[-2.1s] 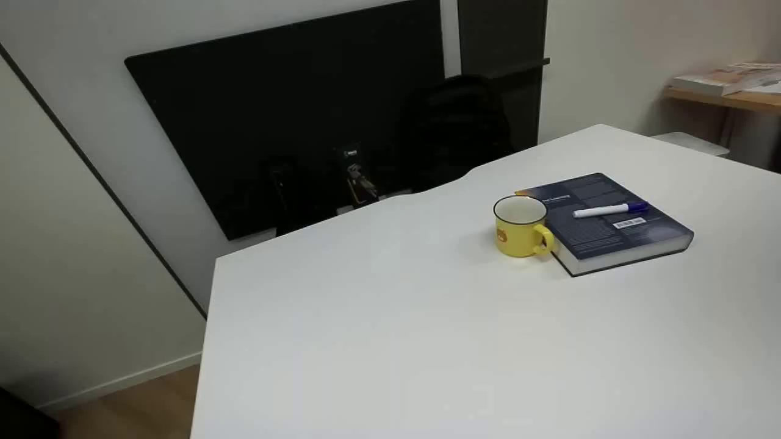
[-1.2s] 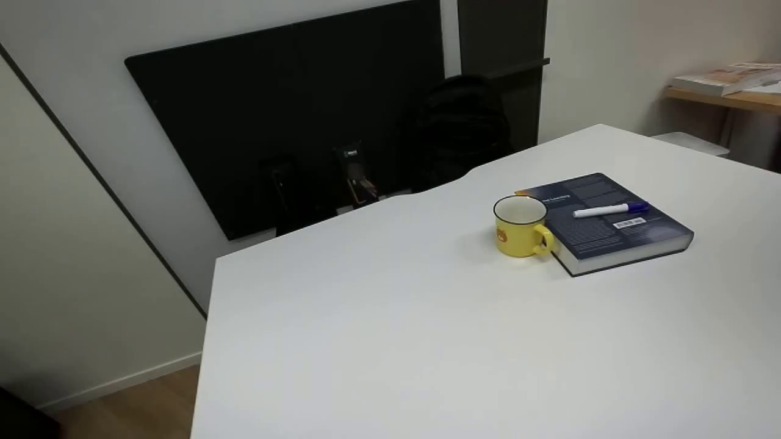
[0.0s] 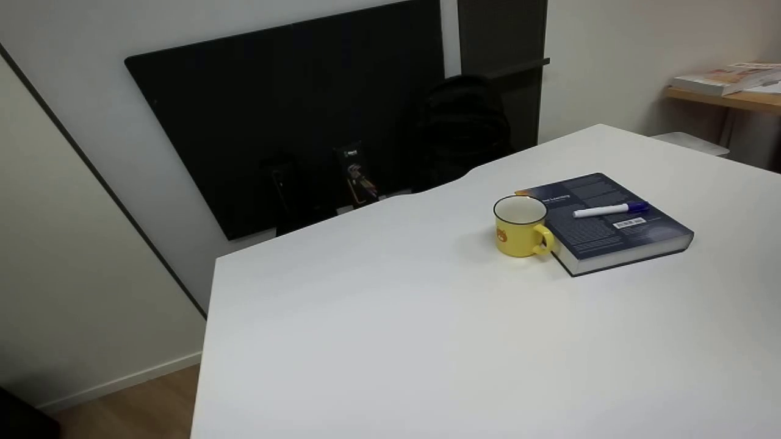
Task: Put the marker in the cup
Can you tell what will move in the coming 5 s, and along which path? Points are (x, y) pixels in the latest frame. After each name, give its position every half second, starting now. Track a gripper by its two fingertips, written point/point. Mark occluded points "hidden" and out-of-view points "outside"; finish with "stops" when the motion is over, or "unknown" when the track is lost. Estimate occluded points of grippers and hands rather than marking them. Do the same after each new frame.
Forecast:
black robot gripper: outside outside outside (727, 65)/(775, 77) (643, 91)/(688, 104) (607, 114)/(642, 133) (611, 135)/(641, 156) (612, 138)/(642, 159) (604, 162)/(637, 184) (592, 180)/(619, 200) (581, 199)/(601, 216)

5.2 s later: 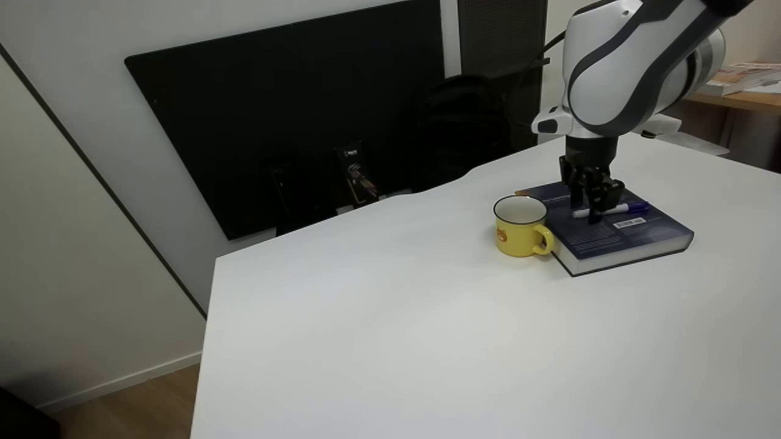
white marker with blue cap: (611, 210) (605, 196) (575, 172) (527, 160) (510, 170) (509, 188) (512, 197) (517, 211) (519, 220) stops
black robot gripper: (576, 206)/(594, 222) (584, 196)/(593, 205) (558, 175)/(565, 182) (512, 163)/(518, 169) (498, 170)/(503, 176) (501, 183)/(506, 189) (506, 191)/(511, 198) (510, 203)/(516, 210) (495, 193)/(518, 201) (471, 170)/(517, 177) (487, 159)/(546, 151)

